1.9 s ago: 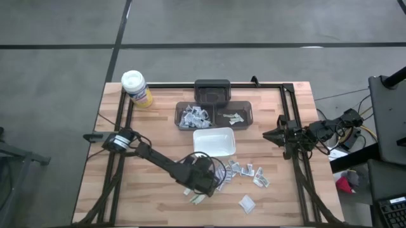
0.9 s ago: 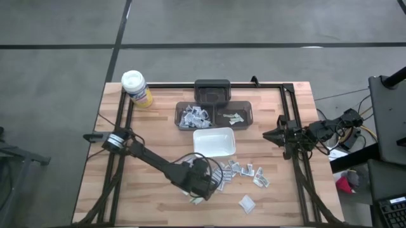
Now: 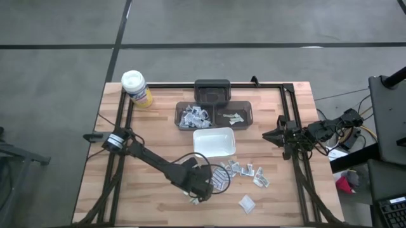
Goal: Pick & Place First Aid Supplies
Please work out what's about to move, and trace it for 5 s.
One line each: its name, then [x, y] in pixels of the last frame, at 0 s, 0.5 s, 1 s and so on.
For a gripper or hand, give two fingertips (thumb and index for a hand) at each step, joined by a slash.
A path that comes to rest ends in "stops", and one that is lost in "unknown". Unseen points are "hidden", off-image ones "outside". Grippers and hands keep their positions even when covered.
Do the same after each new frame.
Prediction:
robot's left gripper: [202, 175]/[205, 182] [204, 174]/[207, 181] [204, 175]/[207, 182] [204, 178]/[206, 182] [202, 182]/[203, 184] [206, 185]/[206, 185] [204, 186]/[204, 186] [205, 185]/[207, 188] [205, 182]/[207, 185] [200, 182]/[202, 184] [201, 183]/[201, 183]

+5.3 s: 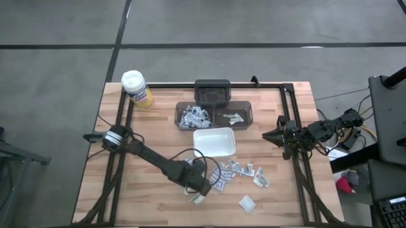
robot's left gripper: [201, 178]/[201, 179] [204, 181]/[207, 183] [204, 182]/[207, 184] [201, 180]/[204, 182] [202, 180]/[205, 182] [196, 181]/[199, 183] [197, 183]/[197, 183] [201, 179]/[201, 179] [214, 183]/[214, 183] [221, 156]/[221, 156] [207, 121]/[207, 121]

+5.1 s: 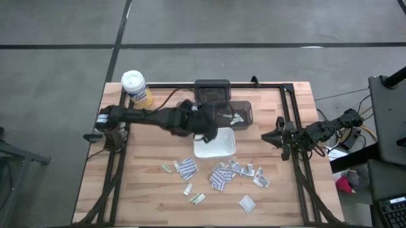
robot's left gripper: [205, 116]/[205, 116] [196, 111]/[196, 111] [190, 120]/[190, 120] [191, 121]/[191, 121] [189, 116]/[191, 119] [191, 121]/[193, 124] [191, 147]/[193, 151] [199, 166]/[201, 171] [195, 169]/[195, 173] [178, 161]/[177, 166] [171, 162]/[169, 167]
robot's right gripper: [261, 138]/[261, 136] [261, 138]/[261, 136] [261, 138]/[261, 136] [261, 138]/[261, 136] [261, 138]/[261, 136] [262, 138]/[261, 136] [265, 143]/[264, 141] [265, 147]/[265, 145] [263, 158]/[262, 156] [262, 170]/[262, 169] [260, 175]/[261, 173]

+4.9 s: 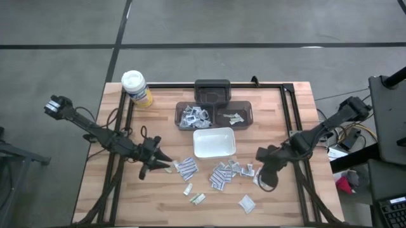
small white ointment packet: [259, 174] hidden hidden hidden hidden hidden hidden [251, 141] [251, 119] [239, 88] [225, 83]
small white ointment packet: hidden hidden hidden [264, 181] [264, 181] [264, 180] [264, 176] [263, 173] stops
robot's left gripper: [172, 161]/[170, 166] [170, 163]/[168, 167] [170, 164]/[167, 169] [169, 165]/[167, 169] [169, 165]/[167, 170] [169, 165]/[167, 170] [169, 165]/[167, 170] [169, 165]/[167, 170] [172, 154]/[171, 159] [172, 144]/[172, 148] [173, 146]/[173, 151]
robot's right gripper: [261, 175]/[261, 173] [259, 177]/[263, 173] [259, 172]/[265, 170] [260, 172]/[265, 170] [260, 172]/[263, 171] [259, 169]/[260, 169] [256, 166]/[256, 166] [258, 154]/[258, 154] [252, 112]/[252, 112] [238, 83]/[238, 83] [225, 78]/[225, 78]

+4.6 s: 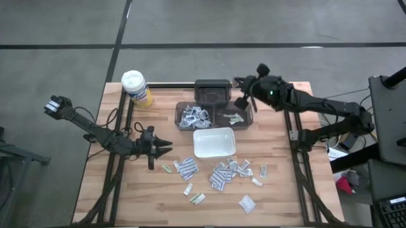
small white ointment packet: [235, 83] [222, 83] [214, 87] [212, 89] [212, 91] [213, 93] [214, 95] stops
hand on the right: outside outside [236, 222]/[240, 215] [232, 214]/[237, 206] [231, 212]/[237, 203] [231, 212]/[237, 203] [232, 215]/[237, 206] [233, 225]/[240, 218] outside outside outside
robot's right gripper: [236, 79]/[236, 79] [221, 78]/[221, 78] [212, 82]/[212, 82] [212, 88]/[212, 88] [213, 91]/[213, 91] [214, 91]/[214, 91] [214, 93]/[214, 91] [222, 91]/[221, 89] [236, 110]/[236, 109] [254, 141]/[254, 141] [267, 154]/[267, 154]

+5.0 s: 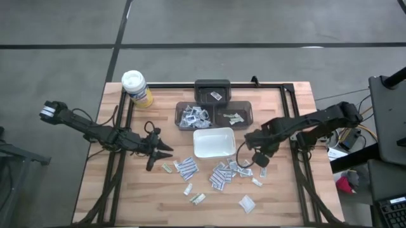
small white ointment packet: [263, 171] [263, 171] [263, 171] [264, 171] [264, 171] [265, 171] hidden hidden [238, 111] hidden hidden
robot's right gripper: [267, 154]/[267, 154] [267, 160]/[268, 159] [265, 164]/[270, 161] [263, 168]/[268, 166] [262, 170]/[267, 169] [264, 170]/[266, 169] [265, 169]/[265, 169] [254, 158]/[254, 158] [240, 115]/[240, 115] [229, 84]/[229, 84] [218, 75]/[218, 75]

